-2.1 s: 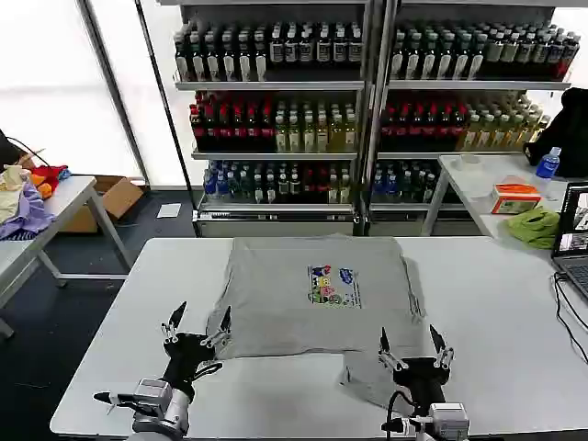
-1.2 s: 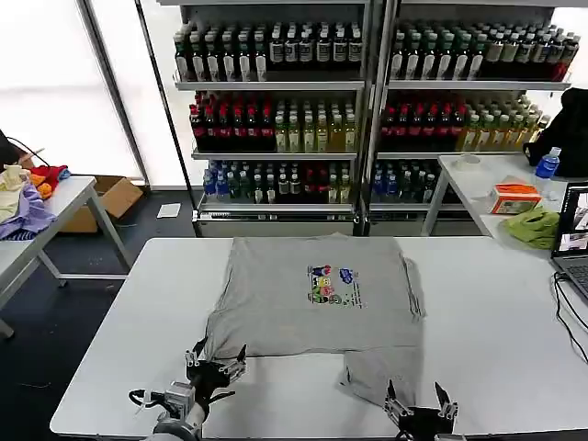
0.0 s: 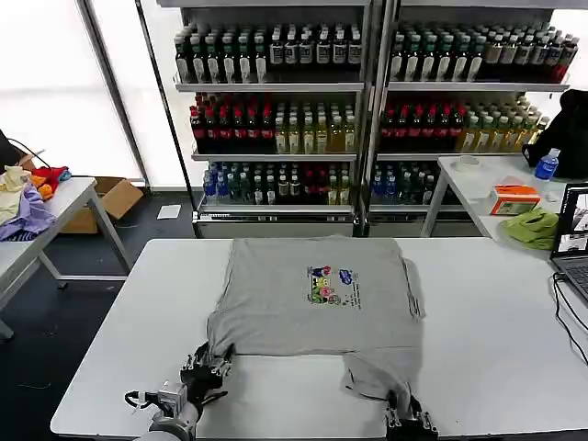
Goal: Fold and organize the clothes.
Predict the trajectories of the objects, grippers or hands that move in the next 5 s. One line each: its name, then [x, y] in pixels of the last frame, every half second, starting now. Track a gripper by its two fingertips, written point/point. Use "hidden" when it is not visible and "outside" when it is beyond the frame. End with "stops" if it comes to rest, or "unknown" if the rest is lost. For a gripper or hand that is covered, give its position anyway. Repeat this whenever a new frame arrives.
grey printed T-shirt: [322, 302] [322, 302] [320, 296] [317, 281] [316, 273] stops
robot's left gripper: [221, 352]/[221, 352] [222, 352]/[222, 352] [229, 323]/[229, 323] [227, 285]/[227, 285] [235, 266]/[235, 266] [237, 266]/[237, 266] [219, 261]/[245, 261] [214, 261]/[242, 261] [209, 276]/[237, 276] [205, 285]/[232, 285] [218, 290]/[218, 290]
robot's right gripper: [400, 398]/[400, 398] [401, 394]/[401, 394] [403, 336]/[403, 336] [405, 282]/[405, 282] [398, 260]/[398, 260] [391, 254]/[391, 254] [371, 249]/[401, 251] [383, 256]/[413, 261] [398, 289]/[429, 294] [402, 303]/[426, 306] [406, 316]/[406, 316]

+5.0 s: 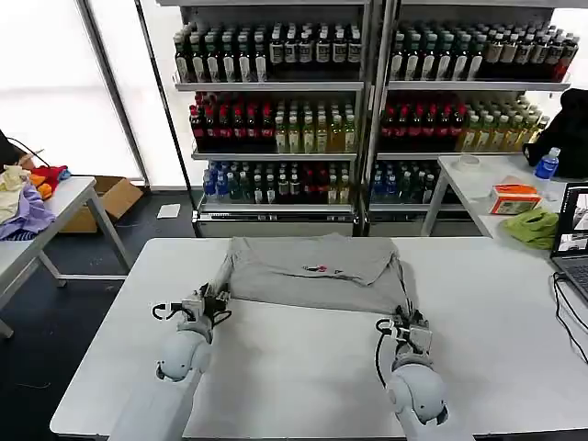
grey printed T-shirt: [316, 273] [315, 277] [317, 292] [324, 321] [330, 346] [331, 350] stops
robot's left gripper: [218, 290]/[218, 290] [219, 300]/[219, 300] [217, 314]/[217, 314] [208, 358]/[208, 358] [194, 388]/[229, 390] [200, 369]/[238, 370] [214, 309]/[250, 314] [226, 272]/[255, 280] [209, 268]/[235, 273] [205, 279]/[232, 284] [210, 288]/[237, 294]
robot's right gripper: [406, 316]/[406, 316] [407, 321]/[407, 321] [418, 323]/[418, 323] [444, 374]/[444, 374] [431, 400]/[472, 405] [447, 374]/[492, 384] [437, 290]/[477, 295] [405, 253]/[437, 247] [391, 253]/[418, 248] [380, 260]/[406, 255] [373, 269]/[399, 265]

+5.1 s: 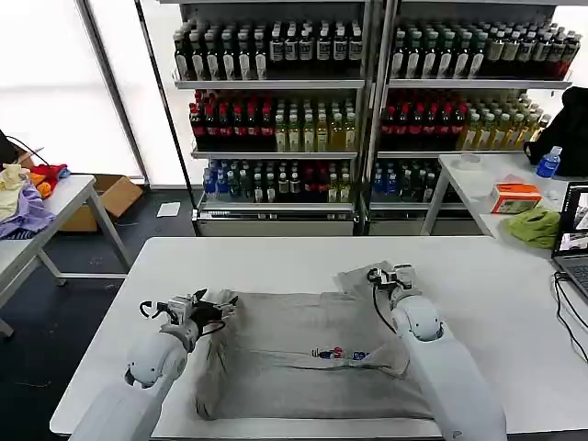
grey printed T-shirt: [333, 353] [332, 353] [330, 354] [327, 354] [325, 355] [323, 366] [324, 375] stops
robot's left gripper: [210, 290]/[237, 296] [227, 301]/[227, 301] [230, 305]/[230, 305] [228, 296]/[228, 296] [224, 296]/[224, 296] [215, 318]/[215, 318] [217, 338]/[217, 338] [204, 337]/[234, 347] [198, 326]/[231, 333] [199, 336]/[232, 338] [217, 348]/[218, 348]
robot's right gripper: [372, 271]/[398, 266] [383, 279]/[383, 279] [382, 287]/[382, 287] [385, 268]/[385, 268] [396, 268]/[396, 268] [412, 315]/[412, 315] [419, 350]/[419, 350] [404, 356]/[439, 358] [423, 329]/[462, 333] [436, 311]/[478, 317] [436, 310]/[479, 316]

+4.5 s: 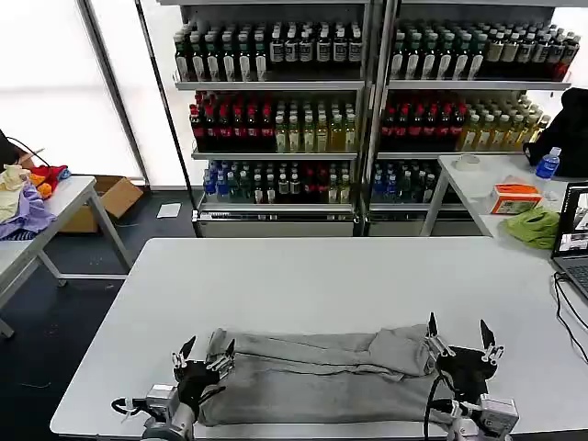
grey printed T-shirt: [325, 377] [326, 377] [327, 377] [243, 366] [158, 355] [174, 355] [191, 355] [198, 355] [203, 355] stops
robot's left gripper: [199, 336]/[232, 338] [217, 348]/[218, 348] [219, 353]/[219, 353] [199, 345]/[199, 345] [55, 318]/[55, 318] [97, 310]/[97, 310] [199, 322]/[199, 322] [249, 319]/[249, 319] [245, 317]/[276, 324] [248, 299]/[280, 303] [160, 310]/[193, 308]
robot's right gripper: [436, 311]/[478, 317] [436, 310]/[479, 316] [436, 306]/[479, 311] [434, 304]/[475, 309] [427, 299]/[468, 304] [439, 302]/[481, 309] [442, 314]/[484, 323] [445, 325]/[488, 334] [442, 325]/[484, 334] [430, 323]/[471, 330] [423, 315]/[461, 321]

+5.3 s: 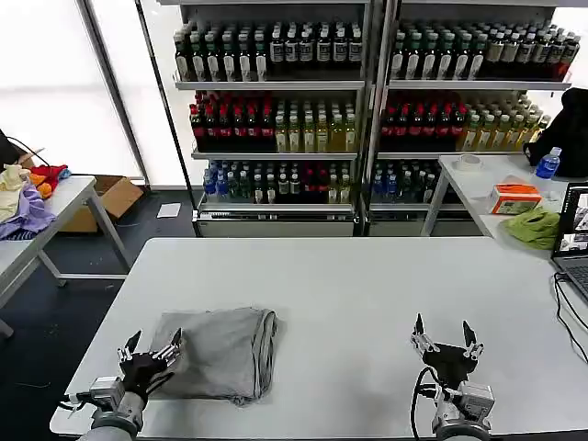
grey printed T-shirt: [208, 356] [211, 356] [214, 356] [197, 353] [102, 337] [144, 328] [215, 330] [286, 333] [293, 334] stops
robot's left gripper: [146, 329]/[179, 326] [159, 345]/[160, 345] [170, 347]/[170, 347] [154, 343]/[154, 343] [53, 312]/[53, 312] [156, 304]/[156, 304] [270, 311]/[270, 311] [310, 303]/[339, 305] [284, 287]/[314, 288] [226, 284]/[257, 284] [197, 293]/[229, 291]
robot's right gripper: [422, 313]/[461, 318] [420, 314]/[458, 319] [424, 315]/[462, 321] [428, 311]/[467, 318] [424, 312]/[462, 318] [429, 323]/[467, 331] [427, 339]/[466, 347] [423, 343]/[462, 350] [397, 332]/[432, 339] [349, 319]/[379, 325] [328, 322]/[343, 325]

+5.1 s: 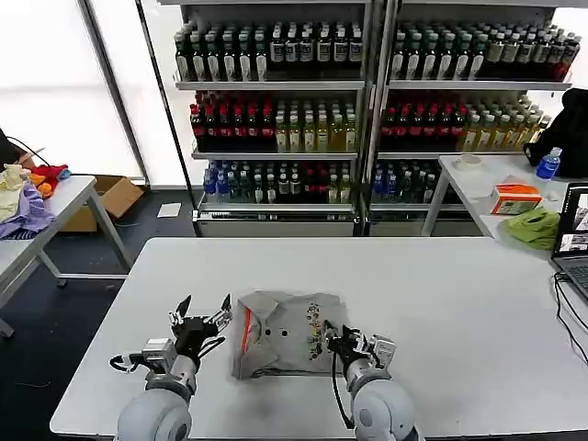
grey printed T-shirt: [293, 334] [299, 334] [329, 330] [344, 327] stops
robot's left gripper: [195, 295]/[228, 293] [191, 301]/[224, 298] [193, 304]/[226, 301] [193, 306]/[226, 303] [196, 310]/[229, 307] [196, 313]/[229, 310] [196, 313]/[229, 310] [196, 314]/[229, 311] [196, 322]/[229, 319] [194, 328]/[227, 325] [192, 329]/[226, 325]
robot's right gripper: [333, 325]/[334, 325] [340, 329]/[340, 329] [373, 320]/[373, 320] [375, 316]/[404, 319] [365, 301]/[396, 300] [352, 331]/[383, 330] [358, 348]/[389, 349] [363, 329]/[395, 331] [359, 289]/[390, 290] [353, 286]/[381, 289] [353, 286]/[380, 290]

